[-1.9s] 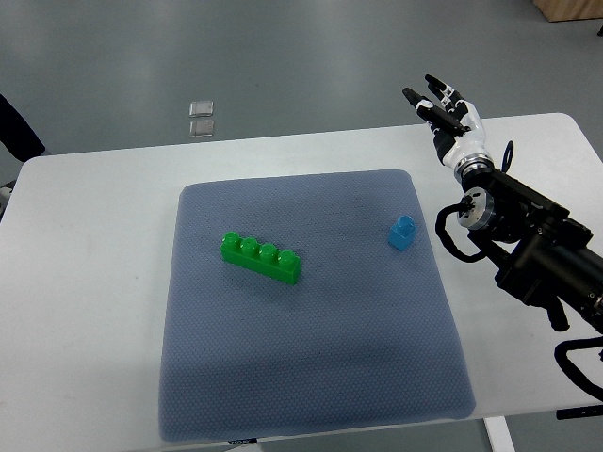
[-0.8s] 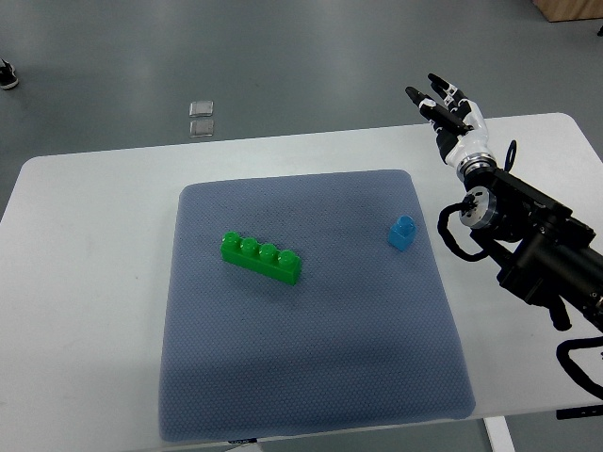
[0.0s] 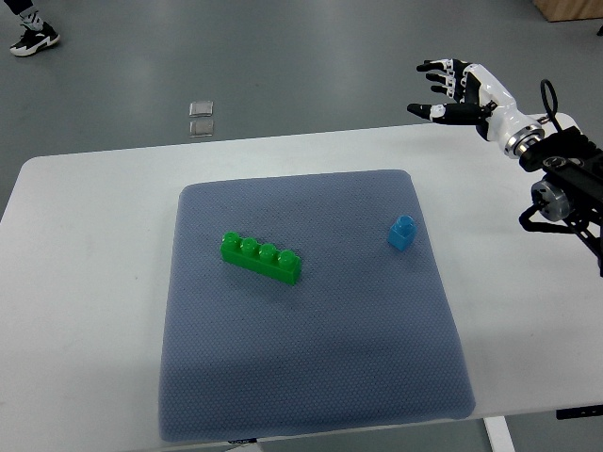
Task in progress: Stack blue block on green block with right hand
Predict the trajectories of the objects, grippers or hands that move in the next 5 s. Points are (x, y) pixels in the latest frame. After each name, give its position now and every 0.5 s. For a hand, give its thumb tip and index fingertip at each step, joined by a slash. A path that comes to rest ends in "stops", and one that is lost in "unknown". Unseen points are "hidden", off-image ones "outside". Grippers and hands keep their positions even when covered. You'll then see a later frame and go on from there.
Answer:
white and black robot hand: (409, 108)/(418, 68) (414, 153)/(405, 121) (420, 198)/(392, 174) (429, 226)/(392, 206) (426, 232)/(391, 212) (425, 237)/(390, 217) (424, 240)/(390, 219) (420, 240)/(386, 220) (417, 239)/(383, 220) (416, 236)/(387, 222) (423, 237)/(393, 222)

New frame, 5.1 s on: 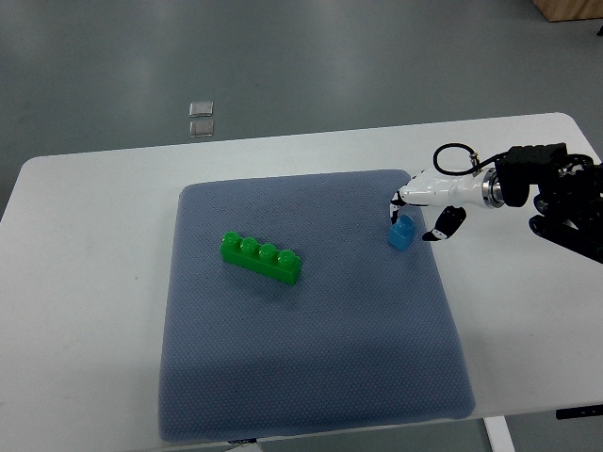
small blue block: (402, 234) (402, 234) (402, 234) (400, 232) (399, 232) (396, 231) (351, 219) (276, 225) (267, 234) (267, 247) (267, 250)
white and black robot hand: (424, 237)/(394, 222) (419, 240)/(390, 226) (415, 242)/(386, 230) (410, 235)/(386, 227) (408, 236)/(384, 231) (405, 235)/(382, 230) (360, 222)/(336, 219) (287, 228)/(260, 227) (277, 237)/(251, 237) (276, 249)/(251, 250) (276, 251)/(252, 252)

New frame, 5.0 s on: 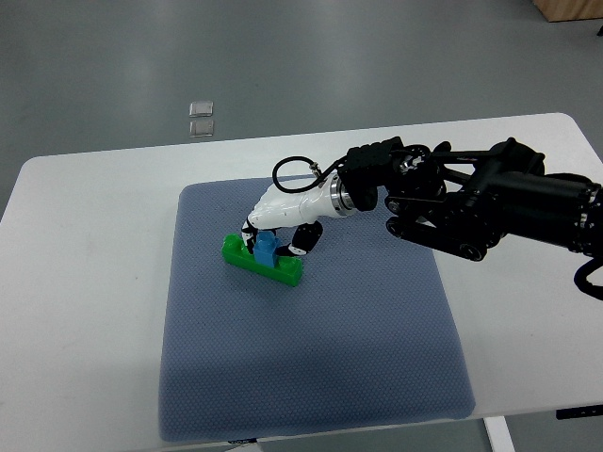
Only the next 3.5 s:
white and black robot hand: (276, 250)/(252, 252) (273, 254)/(248, 254) (278, 253)/(247, 249) (283, 251)/(247, 244) (287, 250)/(247, 238) (305, 191)/(269, 170) (348, 107)/(333, 69) (379, 75)/(386, 37)

